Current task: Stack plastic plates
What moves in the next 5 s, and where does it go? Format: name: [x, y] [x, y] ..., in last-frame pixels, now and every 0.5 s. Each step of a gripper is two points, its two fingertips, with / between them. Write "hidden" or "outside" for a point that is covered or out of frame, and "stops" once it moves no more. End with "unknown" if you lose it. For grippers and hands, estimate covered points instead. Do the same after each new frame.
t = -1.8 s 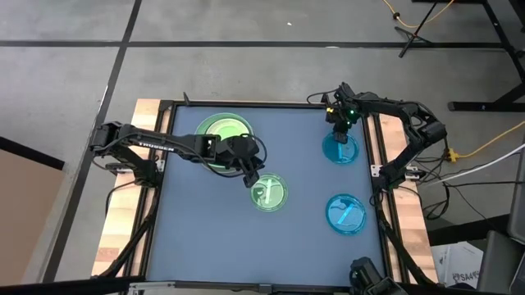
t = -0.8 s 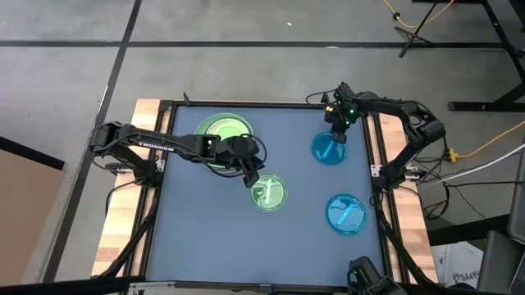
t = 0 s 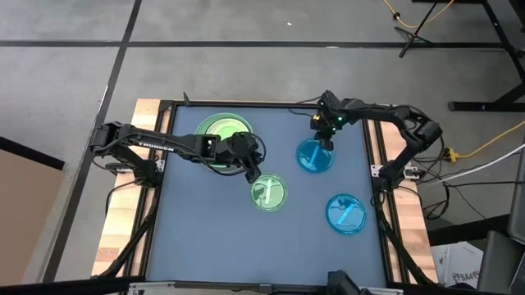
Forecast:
translucent blue plate: [315, 156] [304, 158] [294, 161] [290, 159] [288, 157] stops
robot's left gripper: [262, 155]/[264, 159] [260, 149]/[263, 152] [268, 143]/[270, 146] [273, 146]/[276, 148] [271, 144]/[274, 146] [269, 142]/[272, 144] [268, 146]/[271, 148] [269, 152]/[272, 154] stops
robot's right gripper: [315, 139]/[315, 139] [301, 141]/[301, 141] [296, 143]/[296, 143] [293, 140]/[293, 140] [291, 139]/[291, 139] [288, 137]/[288, 137] [288, 137]/[288, 137] [288, 137]/[288, 137] [288, 137]/[288, 137] [288, 137]/[288, 137] [289, 135]/[290, 131]

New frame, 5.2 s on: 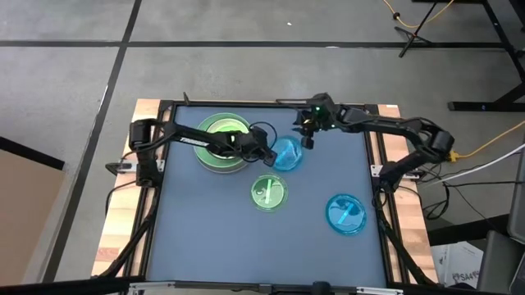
translucent blue plate: [285, 153] [272, 144] [247, 132] [233, 129] [229, 135] [228, 135] [229, 137] stops
robot's left gripper: [270, 149]/[270, 149] [257, 138]/[257, 138] [232, 125]/[232, 125] [220, 122]/[220, 122] [215, 127]/[215, 127] [214, 126]/[214, 126] [213, 126]/[215, 127] [212, 125]/[216, 127] [218, 127]/[221, 129] [231, 133]/[235, 135] [251, 140]/[253, 143]
robot's right gripper: [292, 130]/[293, 125] [308, 131]/[309, 127] [302, 151]/[302, 147] [298, 163]/[298, 158] stops

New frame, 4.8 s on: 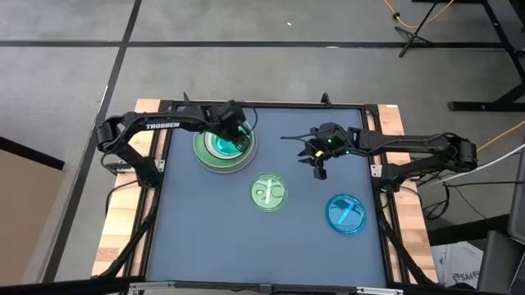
robot's left gripper: [242, 137]/[245, 139] [262, 146]/[264, 150] [268, 156]/[270, 160] [268, 157]/[270, 161] [269, 164]/[271, 168] [267, 166]/[269, 170] [265, 168]/[267, 172] [263, 172]/[265, 175] [263, 174]/[265, 178] stops
robot's right gripper: [299, 161]/[298, 156] [304, 158]/[304, 153] [312, 159]/[312, 154] stops

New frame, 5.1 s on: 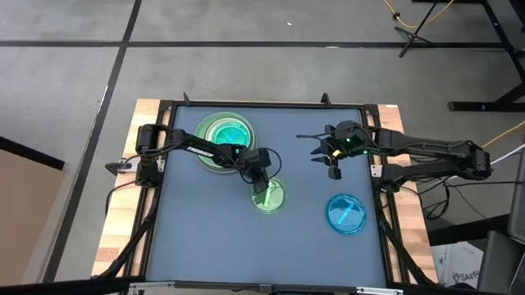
translucent green plate: [268, 195] [271, 196] [270, 187] [262, 172] [243, 148] [232, 135] [232, 136] [231, 137] stops
robot's left gripper: [264, 179]/[265, 181] [264, 180]/[264, 180] [264, 174]/[264, 174] [256, 149]/[256, 149] [230, 122]/[230, 122] [219, 119]/[219, 119] [220, 122]/[220, 122] [220, 123]/[220, 123] [222, 125]/[222, 125] stops

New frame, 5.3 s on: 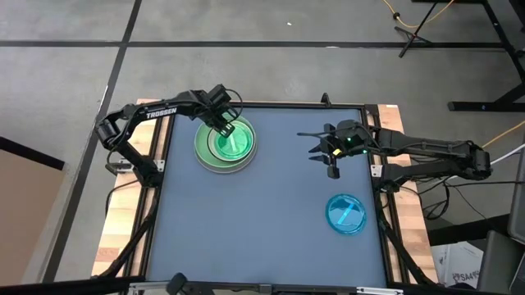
robot's left gripper: [221, 125]/[224, 127] [218, 121]/[222, 123] [234, 127]/[237, 130] [253, 143]/[255, 147] [256, 154]/[258, 158] stops
robot's right gripper: [309, 158]/[309, 153] [313, 161]/[313, 156] [314, 165]/[314, 160] [321, 173]/[321, 168] [324, 183]/[323, 179] [328, 198]/[327, 193] [329, 197]/[327, 192] [328, 201]/[327, 196] [329, 203]/[326, 198] [329, 204]/[327, 200] [330, 207]/[327, 203]

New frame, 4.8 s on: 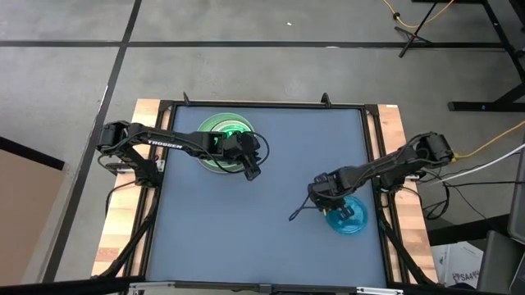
translucent blue plate: [346, 214] [346, 214] [346, 214] [345, 216] [339, 223] [327, 217] [306, 205] [288, 187] [280, 176] [276, 172] [275, 172]
robot's left gripper: [259, 154]/[261, 158] [259, 154]/[261, 158] [259, 154]/[261, 158] [259, 154]/[261, 158] [259, 154]/[261, 158] [259, 154]/[261, 158] [259, 154]/[261, 158] [256, 155]/[259, 159] [248, 160]/[251, 163] [247, 163]/[250, 166] [250, 159]/[253, 162]
robot's right gripper: [329, 205]/[327, 201] [330, 207]/[327, 203] [331, 207]/[328, 204] [330, 206]/[329, 205] [326, 207]/[326, 207] [316, 201]/[316, 201] [299, 185]/[299, 185] [287, 165]/[287, 165] [285, 156]/[285, 156] stops

